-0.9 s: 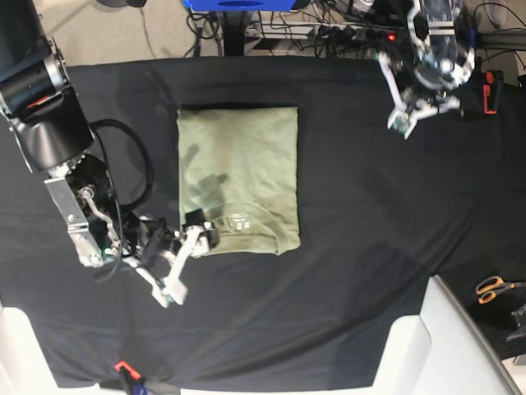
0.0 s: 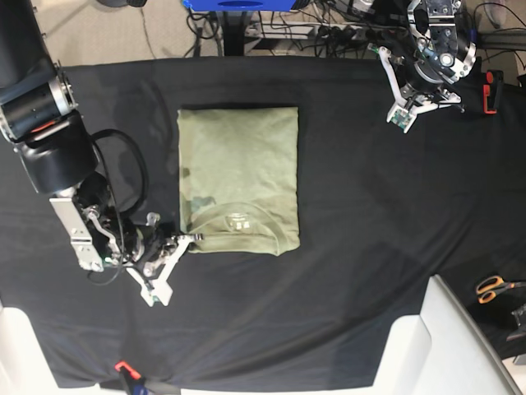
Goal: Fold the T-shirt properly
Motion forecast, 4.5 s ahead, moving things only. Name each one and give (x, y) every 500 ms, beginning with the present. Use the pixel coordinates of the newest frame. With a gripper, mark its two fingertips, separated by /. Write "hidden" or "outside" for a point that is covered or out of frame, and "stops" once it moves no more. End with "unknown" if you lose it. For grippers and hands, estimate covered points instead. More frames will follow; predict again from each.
robot's left gripper: (400, 96)/(400, 96) (400, 101)/(400, 101) (400, 101)/(400, 101) (400, 100)/(400, 100) (368, 116)/(368, 116) (285, 148)/(285, 148) (293, 122)/(293, 122) (363, 80)/(363, 80) outside outside
robot's right gripper: (186, 252)/(185, 252) (175, 259)/(174, 259) (165, 258)/(164, 258) (193, 266)/(171, 264) (183, 172)/(182, 172) (179, 144)/(179, 144) (173, 130)/(173, 130) (143, 91)/(142, 91) outside outside

